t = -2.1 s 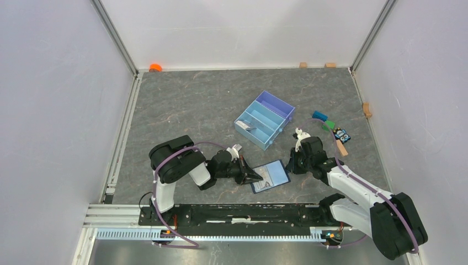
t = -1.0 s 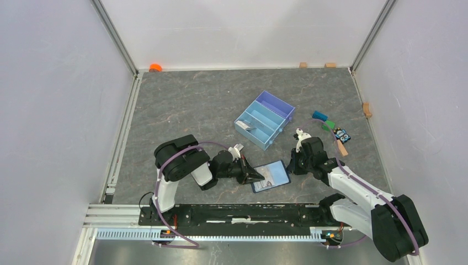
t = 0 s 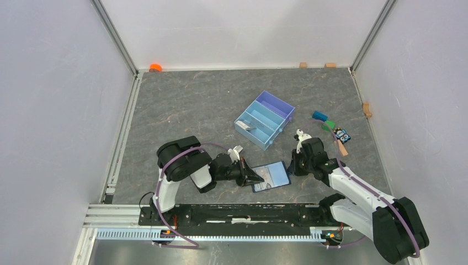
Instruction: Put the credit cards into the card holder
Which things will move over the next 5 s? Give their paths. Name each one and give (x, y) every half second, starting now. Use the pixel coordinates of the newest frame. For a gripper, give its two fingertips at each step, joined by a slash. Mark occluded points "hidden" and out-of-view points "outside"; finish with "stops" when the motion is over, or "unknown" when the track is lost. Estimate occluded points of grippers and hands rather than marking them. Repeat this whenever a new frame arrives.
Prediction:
silver printed credit card: (263, 178) (263, 178) (265, 177) (267, 177) (269, 177) (271, 177) (273, 177) (277, 176) stops
robot's left gripper: (264, 181)/(264, 181) (264, 181)/(264, 181) (265, 179)/(265, 179) (271, 178)/(271, 178) (272, 179)/(272, 179) (269, 179)/(273, 178) (268, 178)/(275, 178) (273, 179)/(280, 180) (269, 178)/(278, 179) (273, 178)/(279, 179) (274, 177)/(283, 179)

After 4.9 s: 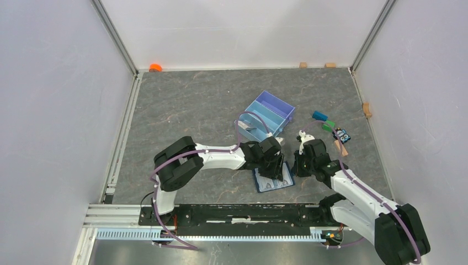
dark blue card holder with clear sleeves: (273, 177) (262, 178) stops
silver printed credit card: (282, 175) (271, 178) (268, 179) (268, 179) (266, 179) (267, 177) (265, 177) (262, 175) (252, 176) hidden hidden
robot's left gripper: (276, 178)/(282, 180) (255, 170)/(269, 173) (235, 176)/(246, 177) (235, 178)/(244, 179) (238, 179)/(245, 180) (240, 179)/(244, 179) (240, 179)/(245, 179) (241, 179)/(247, 179) (231, 174)/(242, 174) (221, 158)/(237, 158) (206, 136)/(222, 133)
robot's right gripper: (292, 171)/(292, 171) (282, 175)/(282, 175) (281, 173)/(286, 172) (273, 181)/(275, 181) (271, 183)/(272, 182) (270, 181)/(271, 181) (269, 175)/(271, 175) (262, 179)/(263, 179) (252, 181)/(258, 179) (247, 151)/(262, 142) (238, 134)/(252, 120)

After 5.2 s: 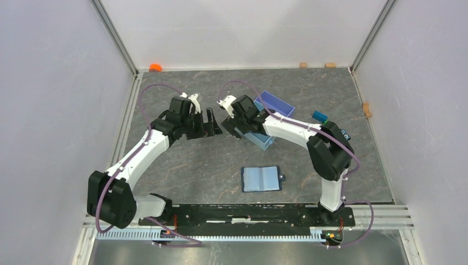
silver credit card with black stripe: hidden hidden hidden hidden hidden (246, 130) (246, 146) (246, 162) (251, 169) (261, 169) (268, 170)
blue three-compartment tray: (265, 119) (264, 119) (261, 120) (257, 121) stops
robot's left gripper: (205, 135)/(221, 132) (204, 133)/(219, 130) (203, 133)/(219, 129) (203, 133)/(218, 129) (204, 133)/(219, 130) (217, 135)/(230, 140) (235, 155)/(241, 166) (242, 174)/(242, 174) (242, 169)/(242, 169) (240, 166)/(246, 169) (236, 179)/(246, 180)
robot's right gripper: (236, 133)/(249, 119) (234, 137)/(244, 123) (232, 134)/(240, 124) (235, 130)/(237, 128) (237, 124)/(237, 124) (246, 128)/(246, 128) (245, 160)/(245, 160) (245, 164)/(246, 158) (249, 161)/(253, 154) (256, 158)/(256, 158) (270, 174)/(270, 174)

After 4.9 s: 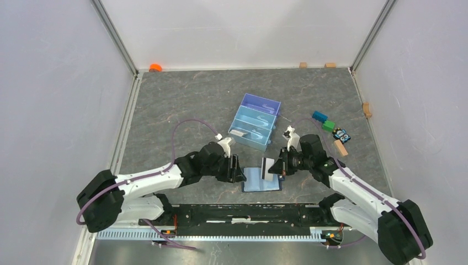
silver credit card with black stripe: (268, 168) (268, 176) (267, 177) (265, 182) (265, 182) (265, 181) (265, 180) (264, 179) stops
robot's right gripper: (269, 171)/(269, 171) (268, 177)/(268, 177) (268, 180)/(268, 180) (267, 184)/(267, 184) (267, 182)/(267, 182) (267, 181)/(267, 181) (265, 180)/(265, 180) (265, 180)/(265, 180) stops

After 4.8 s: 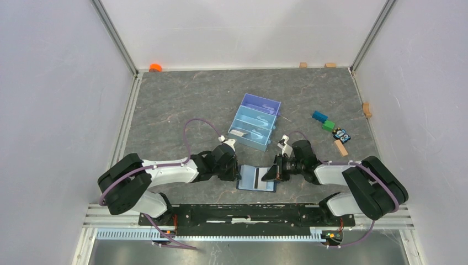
robot's right gripper: (262, 179)/(262, 179) (260, 178)/(260, 178) (260, 178)/(260, 178) (257, 179)/(258, 179) (257, 172)/(263, 172) (259, 176)/(266, 175) (250, 175)/(256, 173) (260, 164)/(270, 161) (269, 170)/(278, 168) (266, 172)/(273, 170) (259, 172)/(265, 169)

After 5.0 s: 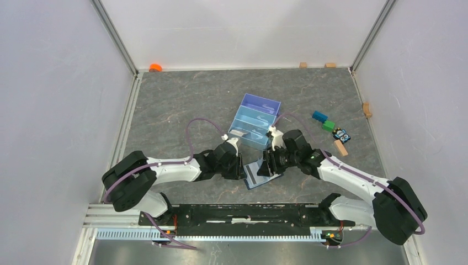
robot's left gripper: (242, 175)/(246, 176) (232, 169)/(239, 170) (233, 173)/(240, 173) (223, 165)/(236, 163) (207, 158)/(223, 154) (205, 159)/(221, 155) stops
robot's right gripper: (257, 173)/(263, 170) (250, 178)/(257, 174) (264, 170)/(275, 165) (258, 145)/(271, 137) (230, 135)/(240, 124) (229, 143)/(237, 130) (227, 145)/(235, 132) (228, 144)/(237, 130) (234, 146)/(243, 132) (233, 147)/(240, 134) (233, 146)/(239, 135)

